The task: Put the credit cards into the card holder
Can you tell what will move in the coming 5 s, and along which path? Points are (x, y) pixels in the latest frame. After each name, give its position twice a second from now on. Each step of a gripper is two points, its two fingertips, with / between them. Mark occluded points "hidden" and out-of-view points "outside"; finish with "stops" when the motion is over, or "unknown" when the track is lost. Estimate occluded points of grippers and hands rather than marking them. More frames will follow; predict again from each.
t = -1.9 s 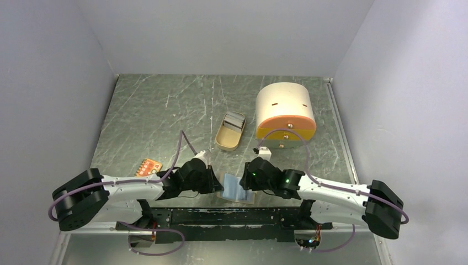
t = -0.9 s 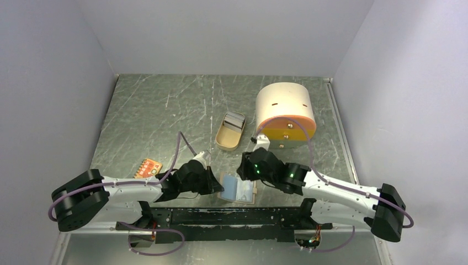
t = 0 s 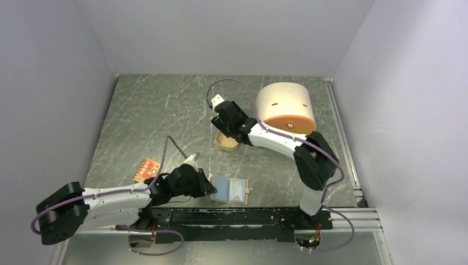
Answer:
robot's right gripper: (228, 126)/(239, 116) (230, 127)/(240, 116) (234, 125)/(241, 115) (234, 122)/(240, 114) (235, 120)/(239, 115) (232, 127)/(232, 127) (230, 141)/(231, 141) (235, 175)/(235, 175) (234, 181)/(234, 181) stops

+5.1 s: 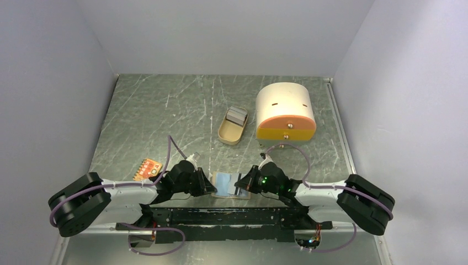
gray credit card with black stripe: (235, 184) (234, 185) (233, 186) (233, 186) (235, 185) (234, 185) (233, 185) (230, 185) (232, 186) (230, 186) (224, 184)
robot's right gripper: (236, 184)/(236, 184) (235, 186)/(235, 186) (234, 187)/(234, 187) (231, 186)/(233, 187) (235, 182)/(240, 184) (233, 183)/(237, 184) (232, 183)/(238, 185) (230, 185)/(236, 186) (230, 187)/(237, 188) (227, 188)/(233, 189) (222, 189)/(228, 190)

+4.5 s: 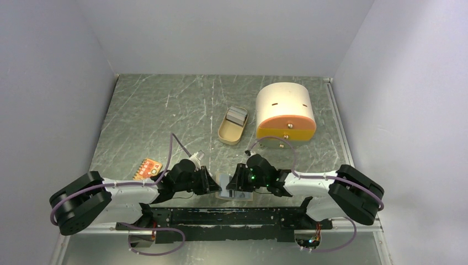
tan card holder with blue sleeves: (235, 187) (229, 185) (223, 182) (217, 180) (212, 179) stops
gray credit card with black stripe: (230, 186) (224, 184) (218, 182) (212, 179) (206, 177) (205, 177) (205, 176) (203, 176) (203, 176) (203, 176) (206, 179)
robot's left gripper: (220, 189)/(221, 188) (220, 189)/(221, 189) (215, 185)/(216, 184) (206, 179)/(207, 179) (201, 177)/(202, 177) stops
robot's right gripper: (227, 188)/(233, 189) (222, 189)/(228, 190) (221, 186)/(230, 186) (230, 179)/(237, 176) (226, 179)/(230, 172) (223, 181)/(227, 172) (223, 181)/(225, 172) (223, 176)/(223, 175) (224, 177)/(224, 177) (219, 180)/(219, 180) (218, 180)/(218, 180)

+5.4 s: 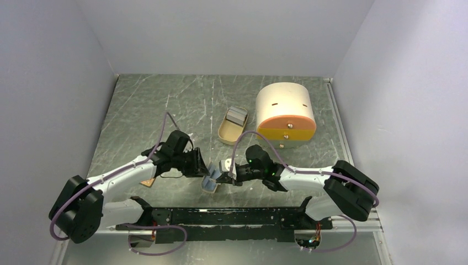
tan card holder with blue sleeves: (211, 182) (213, 182) (214, 182) (214, 182) (215, 182) (219, 183) (222, 184) stops
robot's left gripper: (205, 175)/(209, 173) (213, 177)/(214, 176) (212, 181)/(213, 180) (213, 182)/(214, 182) (205, 177)/(210, 175) (209, 187)/(212, 185) (213, 189)/(216, 188) (213, 189)/(216, 188) (213, 189)/(215, 188) (213, 189)/(215, 188) (215, 186)/(217, 185)
robot's right gripper: (216, 181)/(216, 181) (217, 185)/(217, 184) (218, 186)/(218, 186) (220, 184)/(221, 181) (218, 174)/(221, 173) (217, 176)/(221, 177) (222, 178)/(227, 178) (224, 179)/(230, 178) (227, 179)/(228, 179) stops

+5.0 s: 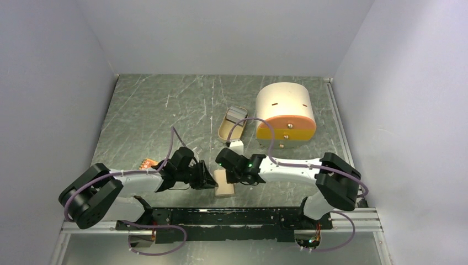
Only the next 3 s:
robot's left gripper: (215, 186)/(217, 185) (215, 187)/(217, 186) (215, 187)/(217, 186) (215, 187)/(217, 186) (214, 187)/(217, 186) (211, 171)/(215, 169) (193, 148)/(210, 145)
robot's right gripper: (229, 177)/(229, 177) (227, 179)/(227, 179) (226, 180)/(226, 180) (225, 180)/(225, 180) (223, 180)/(223, 180) (219, 173)/(230, 171) (226, 151)/(248, 150)

